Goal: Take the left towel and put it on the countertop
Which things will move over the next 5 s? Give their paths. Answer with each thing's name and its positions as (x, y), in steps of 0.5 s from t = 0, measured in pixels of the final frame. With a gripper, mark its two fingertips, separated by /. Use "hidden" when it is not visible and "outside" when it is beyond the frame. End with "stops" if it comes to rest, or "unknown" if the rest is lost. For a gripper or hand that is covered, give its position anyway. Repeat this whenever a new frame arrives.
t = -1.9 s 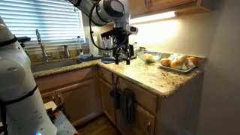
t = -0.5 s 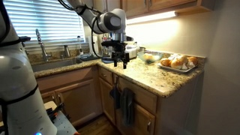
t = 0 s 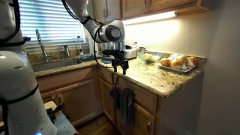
gripper: (124, 74)/(116, 72) (124, 76)/(116, 73) (116, 84)/(109, 80) (114, 89)/(109, 84) (114, 90)/(109, 85) (112, 94)/(107, 89) (115, 95)/(110, 91) (120, 93)/(114, 89) (119, 94)/(114, 90) (119, 93)/(114, 89) (118, 92)/(116, 91)

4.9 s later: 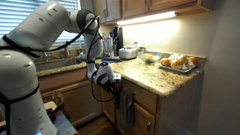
blue towel: (116, 96) (114, 96) (112, 95) (107, 94) (108, 90) (111, 81) (114, 72) (120, 71) (127, 70) (131, 70) (134, 71)
gripper: (118, 93)/(116, 91) (115, 92)/(114, 91) (112, 90)/(112, 89) (108, 89)/(107, 88) (108, 85)/(108, 84) (111, 75)/(110, 74) (117, 65)/(116, 65) (130, 59)/(129, 59) (134, 64)/(133, 64) (131, 65)/(126, 64) (133, 62)/(126, 61)

